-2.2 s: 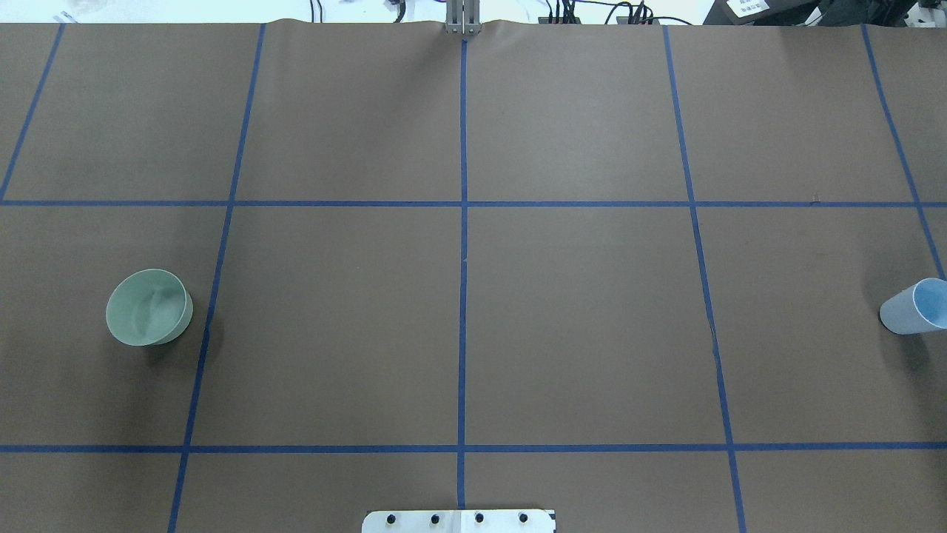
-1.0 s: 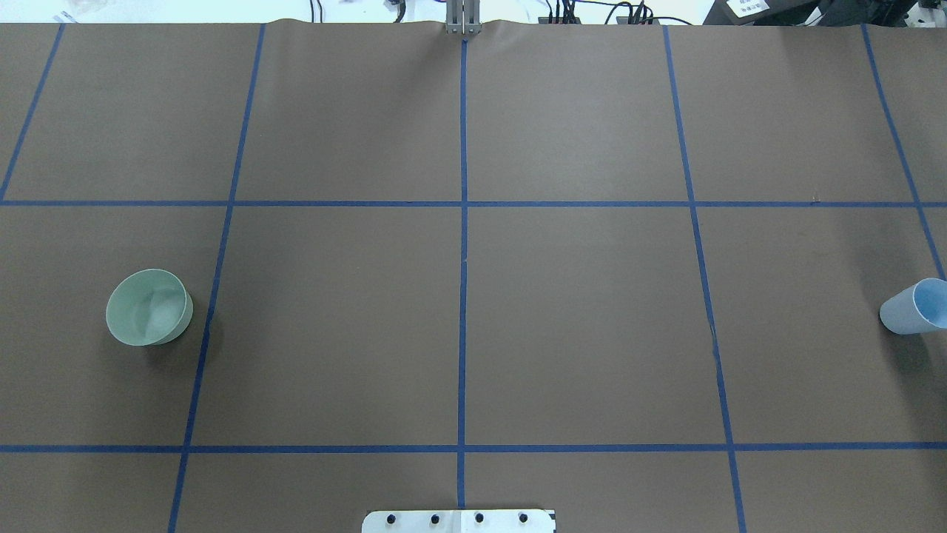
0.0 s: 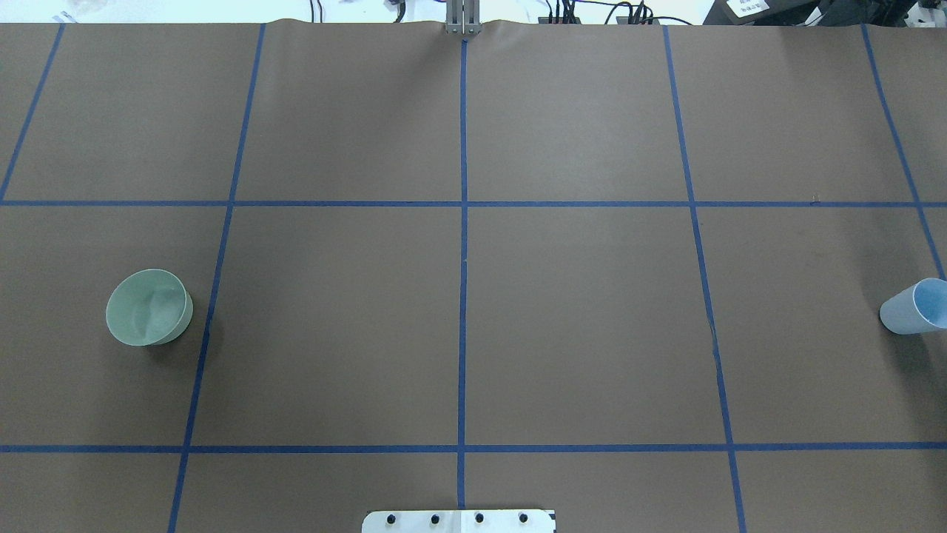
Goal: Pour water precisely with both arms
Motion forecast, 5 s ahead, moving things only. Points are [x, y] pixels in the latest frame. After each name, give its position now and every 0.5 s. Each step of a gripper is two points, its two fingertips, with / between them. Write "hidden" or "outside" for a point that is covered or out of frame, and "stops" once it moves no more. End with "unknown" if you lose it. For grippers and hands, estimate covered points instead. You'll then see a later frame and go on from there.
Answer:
pale green bowl: [149, 308] [149, 308] [149, 308] [149, 308] [152, 309] [162, 309] [198, 301] [264, 287] [377, 278] [441, 280] [465, 283]
robot's left gripper: outside [30, 219]/[80, 230] [95, 263]/[144, 273] [110, 279]/[142, 285] [121, 292]/[141, 296] [127, 295]/[140, 298] [156, 292]/[156, 292] [219, 264]/[219, 264] [338, 263]/[338, 263] [425, 269]/[425, 269] [433, 270]/[434, 270]

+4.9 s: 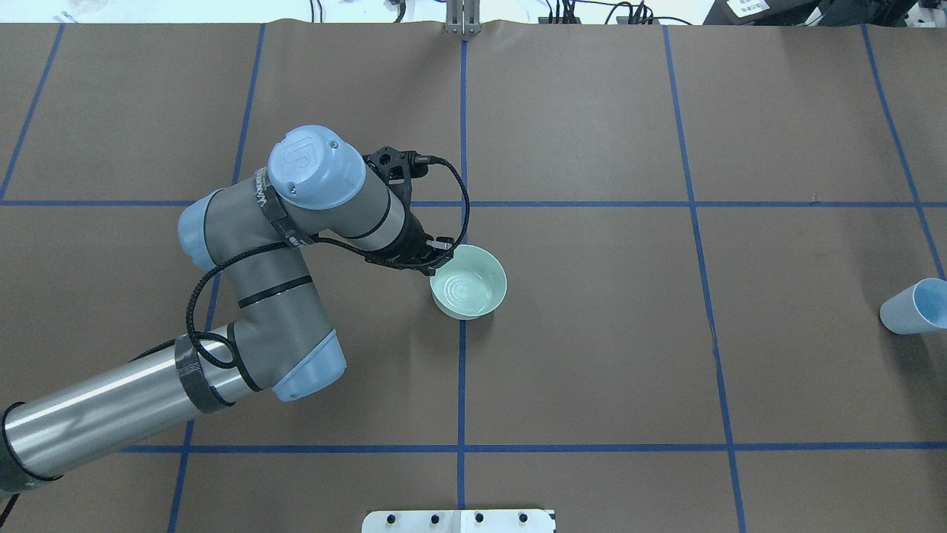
robot's left gripper: [433, 270]/[434, 270] [408, 244]/[441, 244] [267, 198]/[327, 211] [21, 128]/[81, 158] outside outside outside stops
robot's right gripper: outside outside outside outside outside [924, 255]/outside [908, 278]/outside [919, 292]/outside [901, 304]/outside [903, 315]/outside [889, 317]/[946, 352]

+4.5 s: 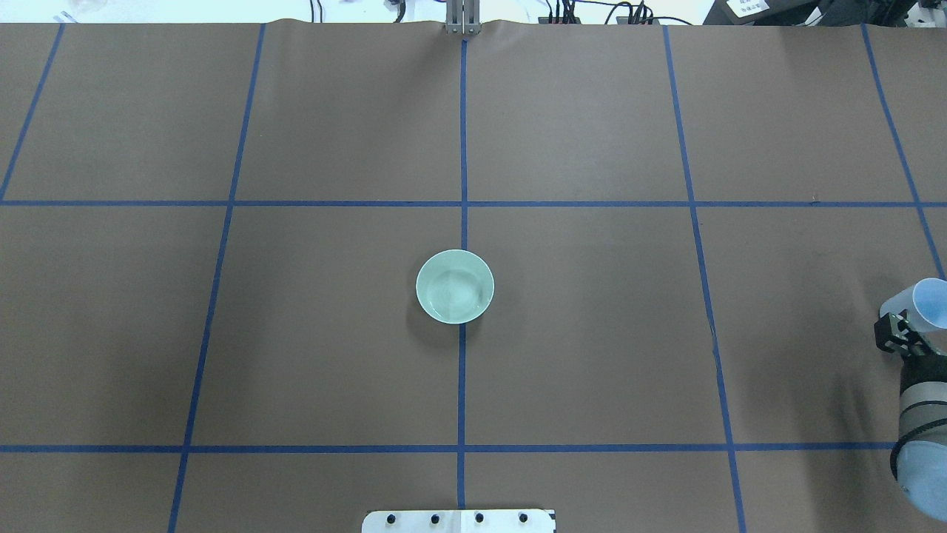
light blue cup: [916, 306] [918, 304] [921, 302] [922, 299] [923, 296] [926, 290] [935, 271] [929, 231] [886, 196] [808, 183] [727, 206]
robot's right gripper: [903, 315]/outside [889, 317]/[946, 352] [903, 310]/outside [893, 289]/[946, 326] [897, 282]/outside [912, 275]/outside [933, 252]/outside [923, 212]/outside [864, 184]/[909, 197] [776, 172]/[821, 171] [701, 198]/[742, 186]

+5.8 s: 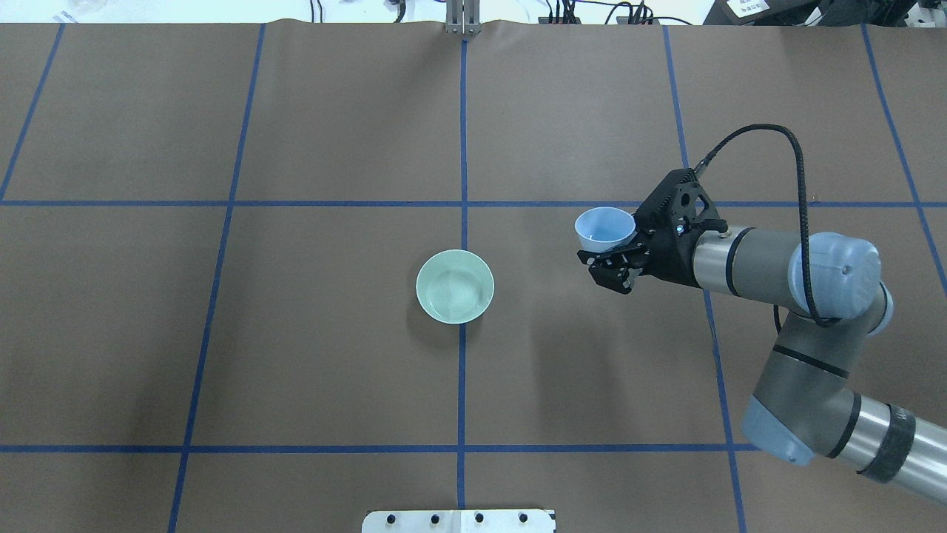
light blue cup: [605, 240] [572, 248] [539, 257] [510, 264] [500, 267] [497, 270] [494, 271] hidden hidden hidden [490, 271]
robot's right gripper: [580, 253]/[607, 223] [528, 270]/[549, 234] [502, 272]/[525, 237] [491, 280]/[512, 243] [483, 287]/[504, 249] [482, 288]/[503, 250] [481, 289]/[503, 250] [482, 294]/[503, 256] [483, 297]/[504, 258] [480, 301]/[501, 262] [476, 306]/[498, 266]

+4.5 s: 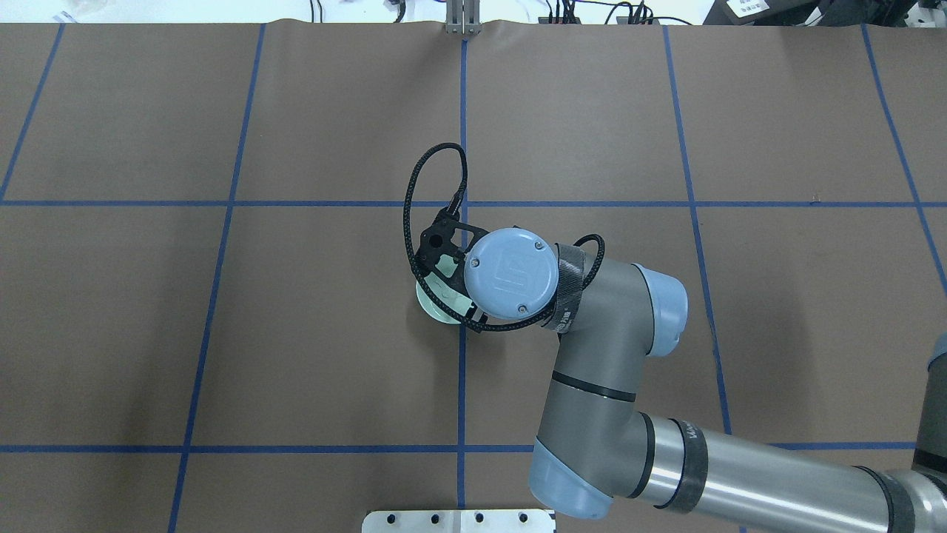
light blue cup: hidden [490, 271] [486, 258] [480, 236] [546, 198] [619, 159] [709, 178] [772, 200] [799, 217] stops
robot's right gripper: [480, 301]/[501, 262] [476, 306]/[498, 266] [462, 298]/[490, 262] [454, 247]/[494, 223] [494, 175]/[540, 167] [586, 152]/[632, 154] [686, 169]/[730, 173] [749, 195]/[790, 199] [772, 206]/[813, 209] [770, 207]/[825, 211] [771, 194]/[827, 198]

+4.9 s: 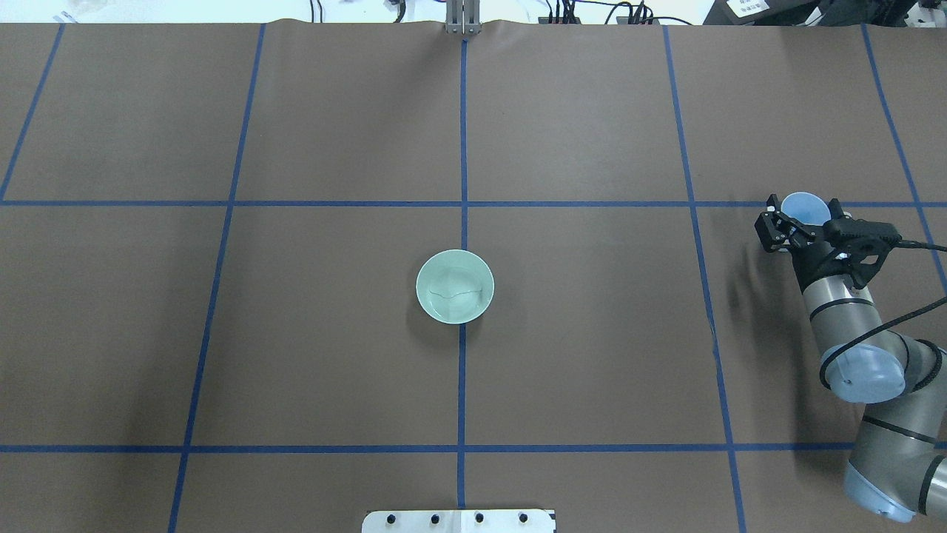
robot's left gripper: outside outside outside outside outside outside outside/[31, 123] [131, 168]/[179, 182] [250, 235]/[305, 242] [356, 279]/[413, 278] [386, 281]/[442, 274]
robot's right gripper: [771, 197]/[827, 201] [772, 177]/[832, 179] [781, 154]/[838, 154] [823, 132]/[878, 131] [884, 128]/[941, 121] outside outside outside outside stops

